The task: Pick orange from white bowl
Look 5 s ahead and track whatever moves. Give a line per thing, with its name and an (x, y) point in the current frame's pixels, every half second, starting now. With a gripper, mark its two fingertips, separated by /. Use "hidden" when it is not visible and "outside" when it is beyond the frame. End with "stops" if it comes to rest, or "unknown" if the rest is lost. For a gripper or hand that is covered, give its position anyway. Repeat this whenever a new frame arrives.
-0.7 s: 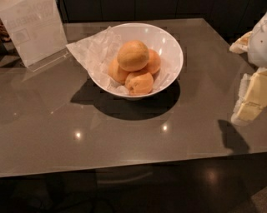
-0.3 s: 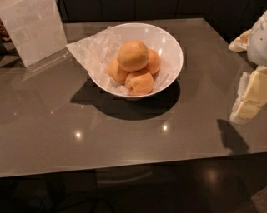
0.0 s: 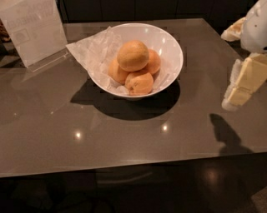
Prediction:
robot gripper: (229, 106)/(222, 37) (200, 82)/(192, 20) (183, 76)/(174, 19) (171, 78)/(163, 27) (160, 81)/(152, 35) (149, 81)/(140, 39) (139, 77)/(129, 38) (134, 76)/(128, 40) (130, 74)/(126, 42) (128, 71)/(125, 46) (127, 69)/(125, 47)

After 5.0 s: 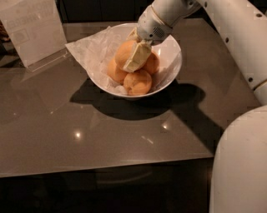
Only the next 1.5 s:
orange: (131, 55) (139, 56) (148, 57) (154, 57)
robot gripper: (127, 69)/(125, 47) (136, 72)/(134, 45) (144, 74)/(143, 43) (150, 75)/(149, 41)

